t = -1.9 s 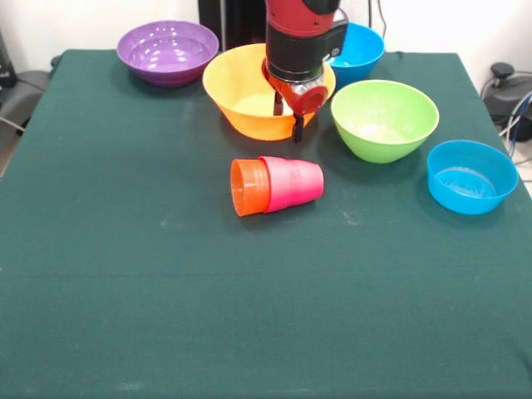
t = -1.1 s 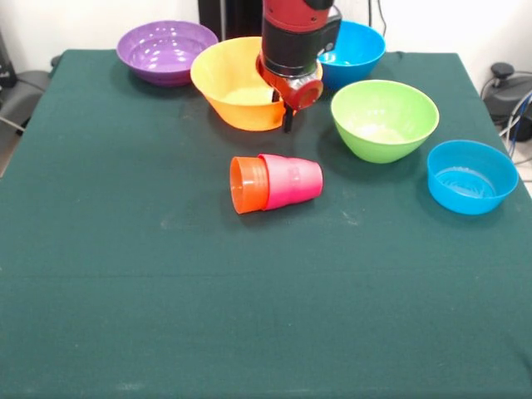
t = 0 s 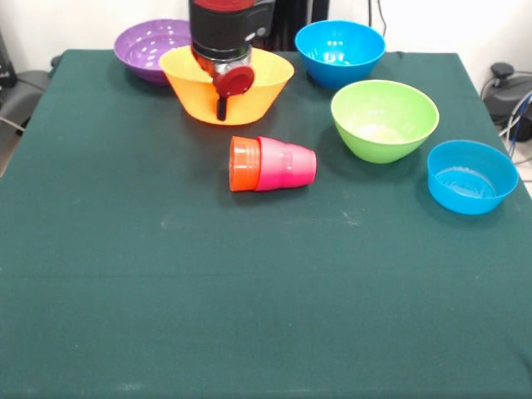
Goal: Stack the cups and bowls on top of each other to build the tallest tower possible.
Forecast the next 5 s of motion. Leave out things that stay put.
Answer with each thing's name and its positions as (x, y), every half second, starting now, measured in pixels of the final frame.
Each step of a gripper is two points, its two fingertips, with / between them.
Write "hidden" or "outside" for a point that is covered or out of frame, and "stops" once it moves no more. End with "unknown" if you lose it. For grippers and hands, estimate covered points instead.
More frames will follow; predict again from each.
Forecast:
large yellow bowl: (227, 82) (205, 92) (188, 97) (172, 105) (153, 127) (107, 158) (90, 169) (66, 175) (65, 180) (65, 181) (64, 176)
pink cup: (285, 165) (283, 154) (282, 148) stops
orange cup: (249, 165) (249, 152) (249, 144) stops
gripper: (220, 116)/(219, 114) (196, 132)/(195, 130) (172, 143)/(171, 141) (165, 152)/(164, 150) (154, 170)/(153, 168) (122, 196)/(122, 195) (105, 201)/(105, 201) (84, 203)/(84, 203) (86, 220)/(74, 201) (92, 223)/(78, 202) (94, 218)/(81, 197)

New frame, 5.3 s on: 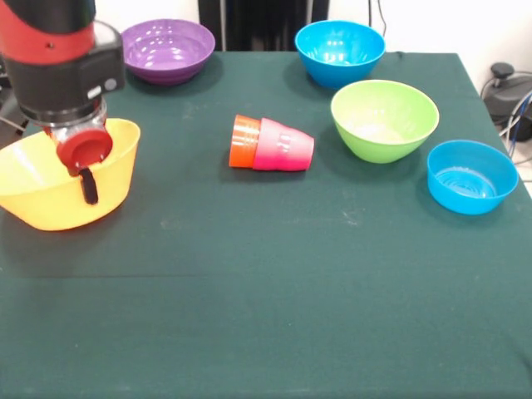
large yellow bowl: (63, 174) (71, 182) (75, 188) stops
pink cup: (282, 147) (282, 147) (282, 147) (282, 147) (282, 147) (282, 147) (282, 147) (282, 147) (285, 145) (290, 141) (291, 141)
orange cup: (249, 143) (249, 143) (249, 143) (249, 143) (249, 143) (249, 143) (249, 143) (249, 143) (252, 139) (258, 130) (260, 126)
gripper: (92, 208)/(79, 187) (78, 167)/(65, 146) (79, 139)/(67, 120) (121, 133)/(111, 116) (169, 142)/(161, 128) (199, 153)/(193, 142) (224, 145)/(219, 137) (240, 139)/(235, 133) (264, 145)/(255, 139) (274, 148)/(264, 142) (271, 148)/(260, 143)

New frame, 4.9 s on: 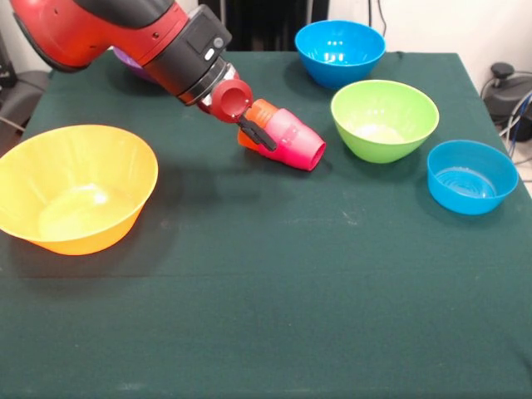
pink cup: (291, 141) (291, 141) (291, 141) (290, 142) (281, 145) (272, 146) stops
orange cup: (260, 126) (260, 126) (260, 126) (262, 124) (273, 118) (285, 118) (291, 121) stops
gripper: (271, 148)/(260, 143) (268, 143)/(256, 138) (257, 133)/(246, 129) (255, 122)/(245, 118) (259, 119)/(248, 116) (267, 115)/(256, 113) (265, 104)/(253, 102) (245, 97)/(231, 96) (259, 108)/(241, 109) (285, 92)/(267, 92) (270, 84)/(254, 81)

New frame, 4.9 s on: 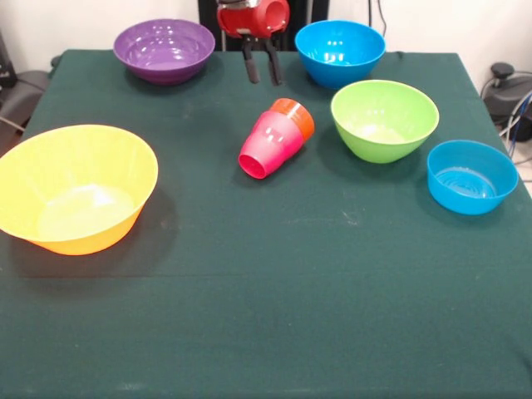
pink cup: (270, 145) (270, 145) (270, 145) (270, 144) (272, 143) (276, 147) (285, 152) stops
orange cup: (291, 121) (291, 121) (291, 121) (291, 121) (294, 121) (295, 122) (285, 119) (276, 122) stops
gripper: (272, 83)/(256, 81) (271, 91)/(255, 88) (289, 96)/(273, 93) (289, 97)/(273, 93) (296, 99)/(279, 94) (300, 103)/(283, 98) (294, 103)/(277, 97) (286, 105)/(269, 98) (265, 117)/(249, 112) (250, 124)/(237, 121) (264, 129)/(251, 127)

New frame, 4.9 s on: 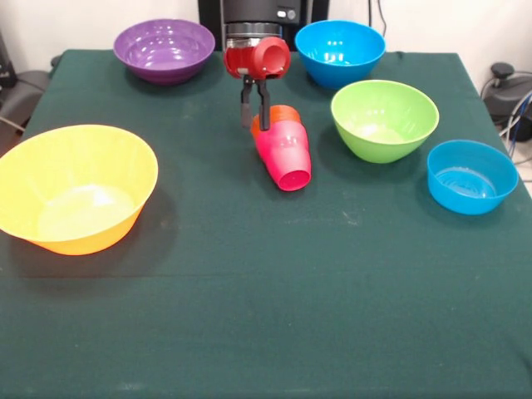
pink cup: (284, 154) (284, 154) (284, 154) (282, 152) (265, 149) (260, 148) (257, 148) (258, 149) (259, 150) (262, 151) (263, 152)
orange cup: (275, 122) (275, 122) (275, 122) (279, 121) (284, 127) (286, 128) (284, 127) (285, 128) (287, 129) (290, 131) (291, 131)
gripper: (261, 128)/(247, 126) (267, 128)/(253, 127) (265, 125)/(251, 123) (273, 116)/(259, 114) (277, 110)/(262, 109) (278, 109)/(263, 110) (280, 100)/(265, 101) (280, 82)/(265, 83) (297, 87)/(281, 87) (307, 93)/(291, 92) (304, 93)/(288, 94)

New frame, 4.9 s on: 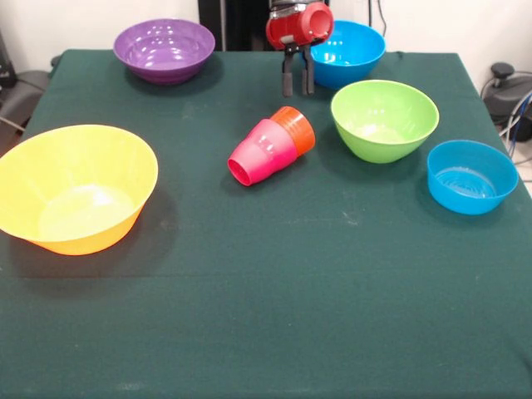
pink cup: (263, 152) (263, 152) (263, 153) (250, 151) (246, 152) (245, 150) (241, 152) (232, 156) (223, 160) (216, 163) (215, 164)
orange cup: (291, 131) (291, 132) (292, 134) (285, 150) (279, 159) (273, 161) (268, 164) (255, 171) (243, 177) (234, 181) (233, 181)
gripper: (305, 93)/(289, 94) (300, 93)/(285, 94) (297, 106)/(283, 107) (310, 126)/(296, 127) (312, 134)/(299, 136) (307, 147)/(295, 146) (319, 140)/(307, 133) (326, 128)/(314, 115) (307, 141)/(294, 127) (266, 156)/(255, 138) (235, 161)/(226, 142)

